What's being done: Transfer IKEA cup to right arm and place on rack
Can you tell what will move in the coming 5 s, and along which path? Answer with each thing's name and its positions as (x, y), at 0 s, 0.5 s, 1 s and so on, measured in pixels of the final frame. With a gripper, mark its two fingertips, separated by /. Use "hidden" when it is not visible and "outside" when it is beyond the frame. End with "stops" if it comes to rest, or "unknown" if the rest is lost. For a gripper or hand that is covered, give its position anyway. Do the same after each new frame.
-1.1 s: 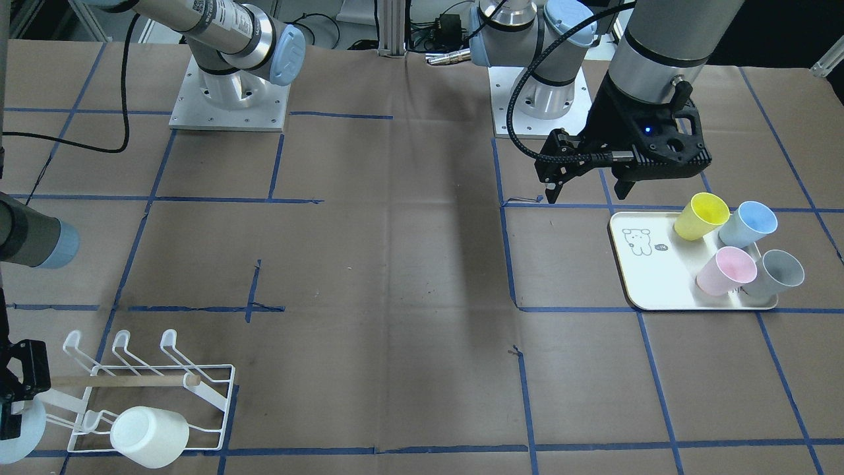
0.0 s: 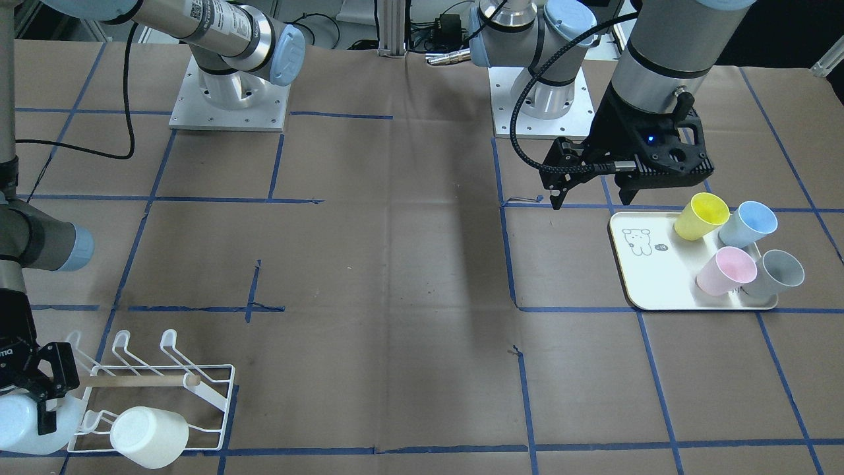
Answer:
pale blue cup: (30, 424) (50, 427) (63, 430) stops
robot's right gripper: (44, 440)/outside (52, 425)/outside (12, 424)/outside outside (112, 343)/(31, 355) (220, 242)/(156, 257) (255, 180)/(191, 190) (250, 134)/(184, 137) (246, 137)/(181, 136) (252, 137)/(190, 136) (252, 135)/(190, 134)

